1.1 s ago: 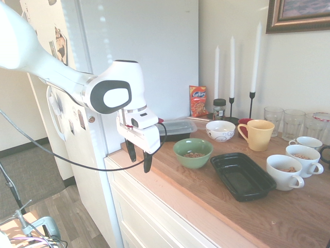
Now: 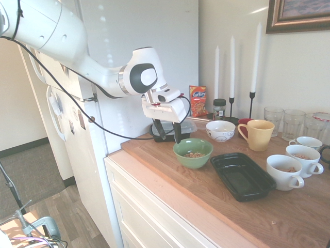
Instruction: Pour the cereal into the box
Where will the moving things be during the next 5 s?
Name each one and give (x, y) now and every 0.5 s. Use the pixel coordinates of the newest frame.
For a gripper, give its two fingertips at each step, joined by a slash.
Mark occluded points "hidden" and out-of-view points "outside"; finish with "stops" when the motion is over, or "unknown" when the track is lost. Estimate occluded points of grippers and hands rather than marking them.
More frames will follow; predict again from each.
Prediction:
green bowl: (193, 153) (193, 153) (193, 153) (193, 153) (194, 152) (195, 151) (198, 148) (203, 133) (210, 131) (217, 139) (221, 149)
ring-shaped cereal: (194, 157) (194, 157) (194, 157) (194, 157) (194, 157) (194, 156) (195, 153) (199, 140) (207, 138) (214, 148) (221, 159)
gripper: (179, 141)/(165, 138) (195, 142)/(182, 138) (195, 154)/(182, 147) (194, 155)/(184, 149) (192, 153)/(186, 150) (190, 151)/(187, 149) (189, 143)/(187, 142) (191, 130)/(190, 129) (201, 122)/(200, 120) (205, 126)/(204, 124) (213, 134)/(212, 131)

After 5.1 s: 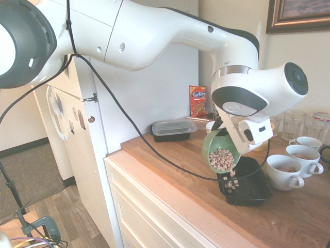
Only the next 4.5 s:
green bowl: (222, 151) (230, 151) (234, 147) (235, 146) (226, 137) (212, 121) (196, 126) (198, 133) (199, 141) (200, 146)
ring-shaped cereal: (223, 162) (235, 176) (239, 181) (240, 183) stops
gripper: (215, 134)/(214, 132) (226, 134)/(225, 132) (230, 129)/(229, 127) (231, 128)/(231, 126) (233, 130)/(232, 128) (205, 113)/(204, 111) (186, 122)/(185, 122) (180, 131)/(179, 132) (191, 143)/(190, 143) (193, 144)/(192, 145)

